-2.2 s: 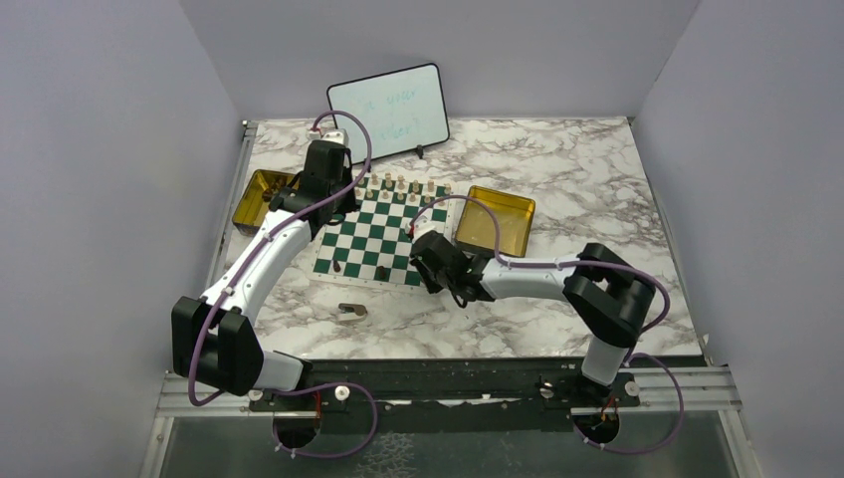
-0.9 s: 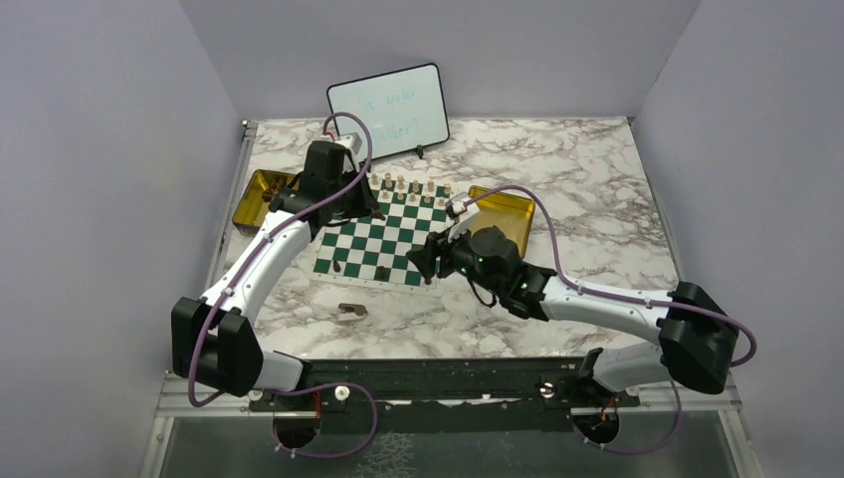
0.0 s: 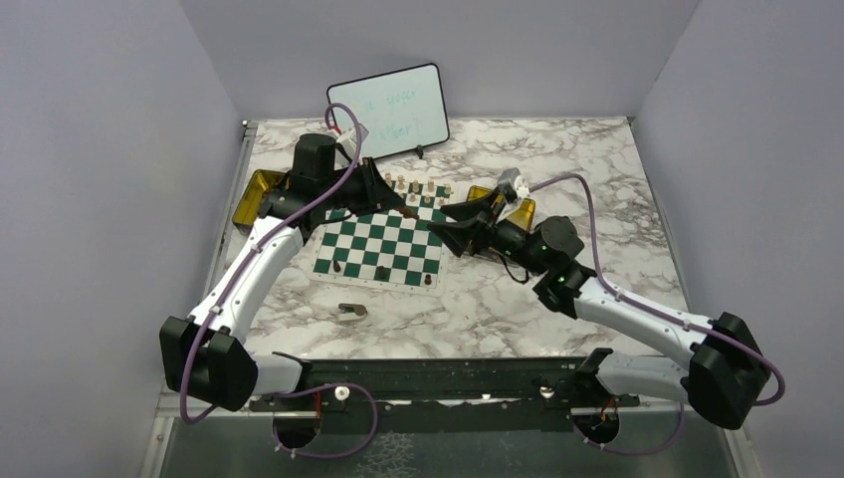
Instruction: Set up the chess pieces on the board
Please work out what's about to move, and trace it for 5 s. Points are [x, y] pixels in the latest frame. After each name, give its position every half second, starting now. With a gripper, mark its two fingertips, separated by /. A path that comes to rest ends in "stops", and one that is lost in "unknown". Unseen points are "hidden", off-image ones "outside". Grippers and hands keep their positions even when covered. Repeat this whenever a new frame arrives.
dark brown chess knight: [407, 211] [413, 208] [418, 205] [424, 200] stops
dark brown chess pawn: [414, 215] [420, 211] [426, 208] [433, 204] stops
robot's left gripper: [402, 203]/[405, 202] [407, 204]/[410, 203] [410, 196]/[413, 195] [417, 189]/[419, 187] stops
robot's right gripper: [429, 222]/[441, 206] [442, 216]/[450, 203] [447, 223]/[453, 205] [437, 220]/[442, 200] [437, 217]/[442, 197] stops

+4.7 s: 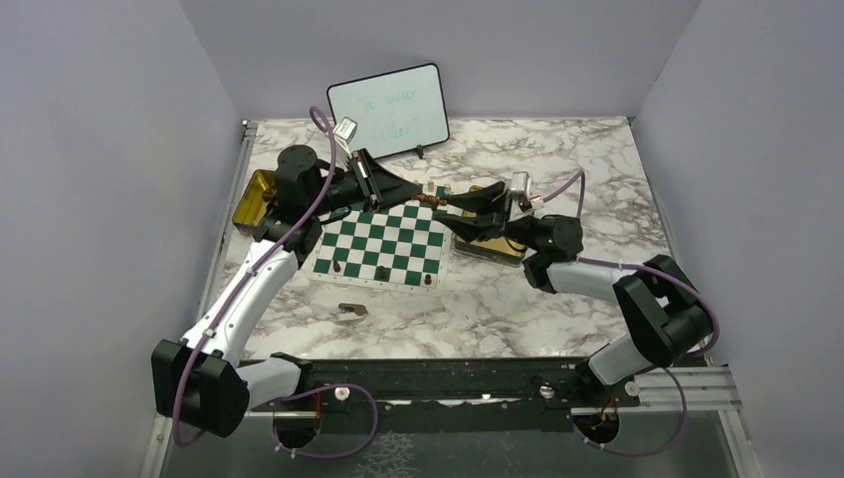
dark brown chess knight: [427, 198] [427, 198] [427, 198] [425, 196] [405, 182] [380, 189] [365, 202] [355, 211] stops
dark brown chess pawn: [438, 201] [438, 201] [438, 201] [435, 199] [413, 184] [388, 192] [373, 205] [363, 215] stops
robot's left gripper: [420, 190]/[421, 188] [420, 189]/[421, 187] [420, 189]/[421, 187] [420, 189]/[421, 187] [401, 169]/[404, 168] [359, 195]/[362, 194] [351, 204]/[354, 202] stops
robot's right gripper: [436, 215]/[440, 198] [435, 209]/[439, 190] [430, 211]/[434, 194] [430, 206]/[430, 205] [442, 218]/[442, 217] [445, 221]/[446, 220] [439, 234]/[438, 233] [433, 250]/[430, 244] [437, 259]/[434, 253] [438, 261]/[436, 256] [434, 266]/[432, 262]

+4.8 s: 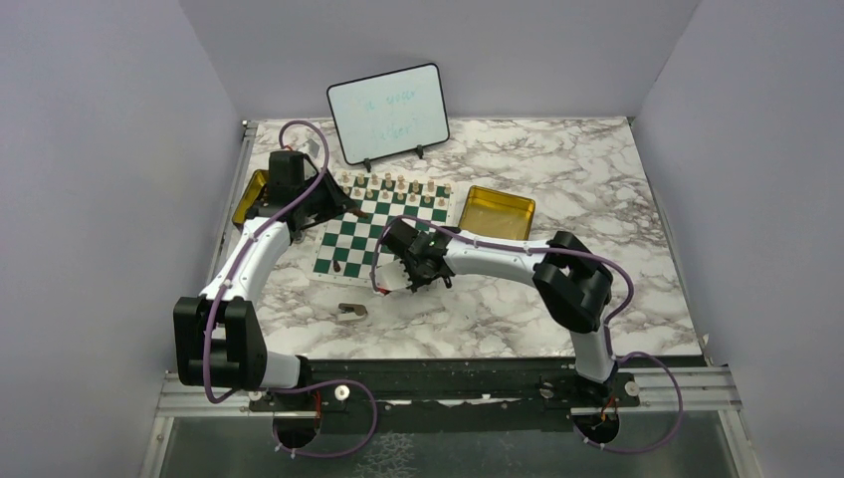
dark brown chess knight: [355, 211] [355, 211] [355, 211] [355, 211] [360, 211] [378, 207] [391, 198] stops
dark brown chess pawn: [363, 215] [363, 215] [363, 215] [363, 215] [368, 215] [387, 211] [402, 201] stops
robot's left gripper: [352, 205]/[355, 204] [352, 205]/[355, 204] [352, 205]/[355, 204] [352, 206]/[355, 204] [353, 206]/[357, 205] [374, 203]/[376, 201] [385, 191]/[386, 188] stops
robot's right gripper: [435, 266]/[433, 261] [434, 268]/[431, 263] [434, 269]/[431, 263] [434, 267]/[431, 259] [436, 257]/[434, 247] [403, 220]/[414, 208] [418, 193]/[426, 197] [411, 184]/[416, 188] [408, 190]/[412, 194] stops

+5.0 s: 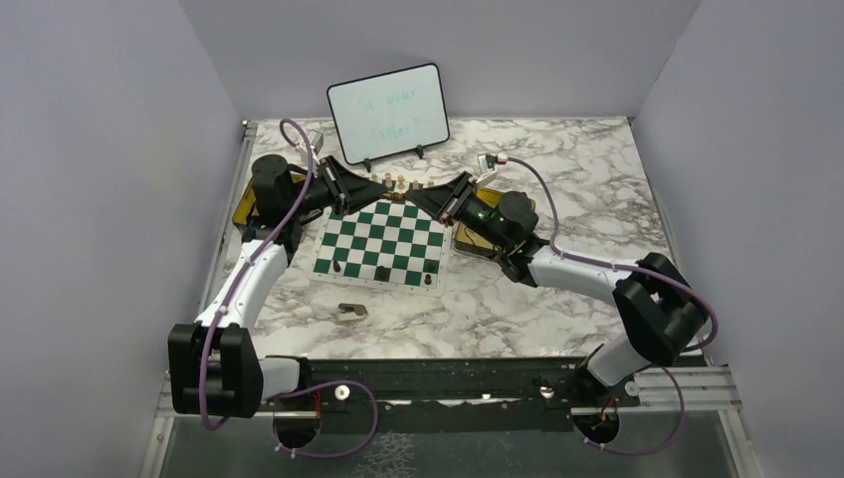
dark brown chess knight: [393, 197] [388, 203] [371, 211] [356, 217] [351, 219] [351, 219] [351, 219] [351, 219] [351, 219] [351, 219] [361, 222]
dark brown chess pawn: [405, 199] [413, 203] [419, 209] hidden hidden hidden hidden hidden hidden hidden [414, 261]
robot's left gripper: [387, 190]/[387, 187] [387, 191]/[387, 189] [366, 205]/[368, 204] [347, 214]/[351, 212] stops
robot's right gripper: [406, 194]/[407, 196] [407, 196]/[407, 196] [423, 202]/[424, 202] [410, 247]/[411, 247] [416, 254]/[417, 253] [416, 259]/[417, 259] [416, 262]/[417, 262] [414, 255]/[415, 255] [413, 257]/[414, 257] [409, 259]/[416, 256] [406, 251]/[417, 246]

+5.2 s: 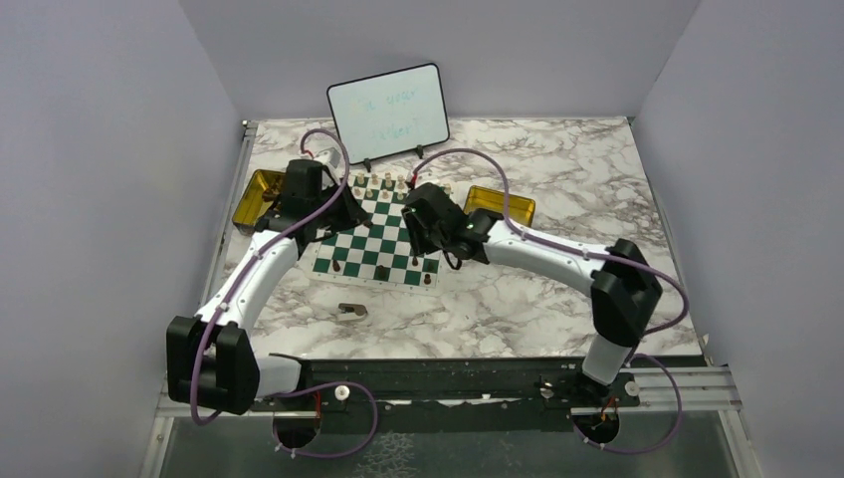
dark brown chess knight: [368, 224] [394, 238] hidden hidden hidden hidden hidden [411, 279] stops
robot's left gripper: [364, 216]/[368, 215] [393, 230]/[397, 230] [414, 257]/[418, 257] [413, 263]/[418, 264] [412, 267]/[416, 267] [412, 269]/[417, 270] [409, 271]/[418, 272] [414, 253]/[427, 254] [379, 222]/[394, 220] [353, 218]/[381, 214] [346, 223]/[378, 221]
robot's right gripper: [412, 242]/[426, 237] [436, 252]/[465, 244] [457, 268]/[490, 259] [458, 267]/[491, 259] [458, 267]/[491, 259] [458, 267]/[491, 259] [458, 267]/[491, 259] [459, 264]/[492, 256] [462, 261]/[465, 261] [447, 272]/[447, 272] [441, 279]/[442, 279]

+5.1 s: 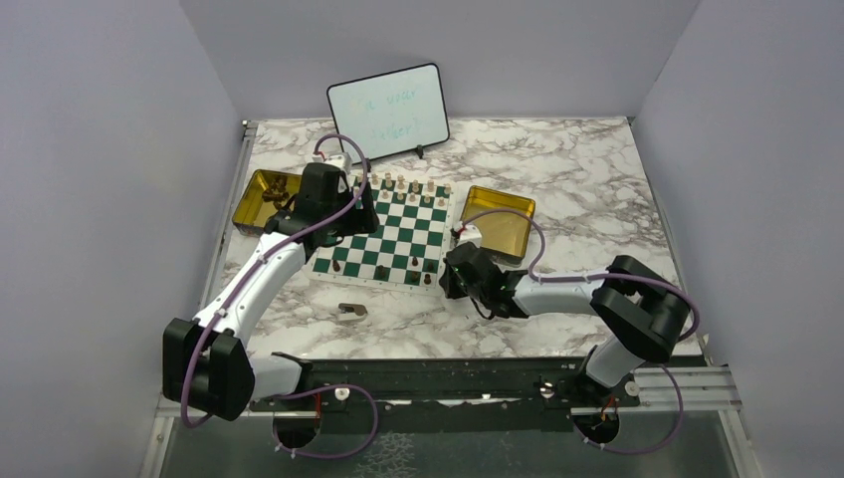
robot's left gripper: [345, 223]/[377, 220] [343, 222]/[376, 220] [342, 222]/[376, 220] [340, 222]/[374, 219] [340, 222]/[374, 219] [330, 223]/[364, 218] [278, 195]/[298, 186] [268, 183]/[282, 178] [272, 188]/[282, 184] [277, 189]/[284, 186] [280, 188]/[283, 187]
robot's right gripper: [441, 280]/[442, 280] [441, 282]/[441, 282] [440, 283]/[441, 283] [439, 284]/[439, 284] [439, 285]/[439, 285] [431, 271]/[446, 267] [438, 252]/[469, 239] [442, 269]/[475, 253] stops

